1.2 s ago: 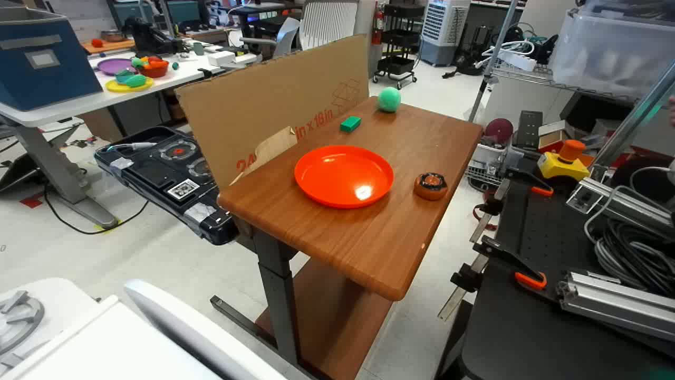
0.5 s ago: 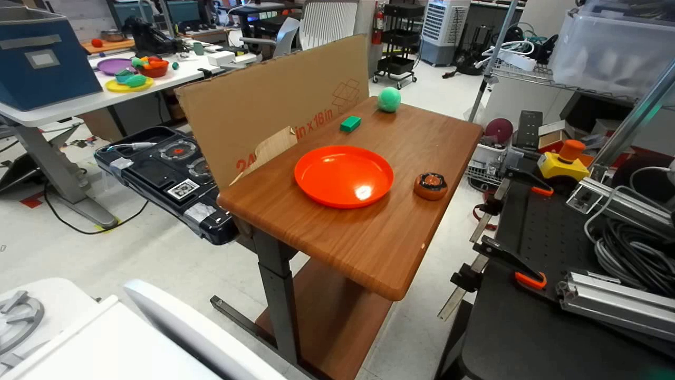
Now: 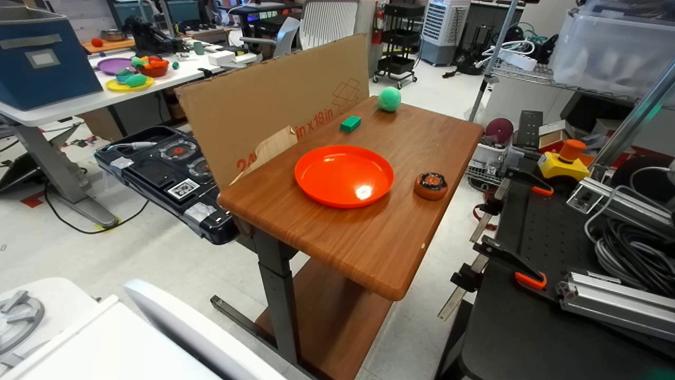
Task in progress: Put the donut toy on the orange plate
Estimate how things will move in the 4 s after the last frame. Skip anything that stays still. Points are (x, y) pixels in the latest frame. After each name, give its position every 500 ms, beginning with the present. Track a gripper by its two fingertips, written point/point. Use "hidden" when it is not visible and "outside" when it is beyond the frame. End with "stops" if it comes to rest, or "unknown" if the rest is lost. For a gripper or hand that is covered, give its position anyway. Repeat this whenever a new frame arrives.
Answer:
brown donut toy: (430, 186) (430, 186) (430, 186) (430, 186) (425, 179) (407, 153) (389, 127) (366, 124) (359, 144)
gripper: outside/(532, 2) (453, 61)/(453, 75) (428, 121)/(430, 143) (430, 158)/(434, 184) (423, 175)/(427, 197) (419, 174)/(422, 192) (381, 120)/(381, 137) (351, 112)/(347, 126) (354, 138)/(352, 154)

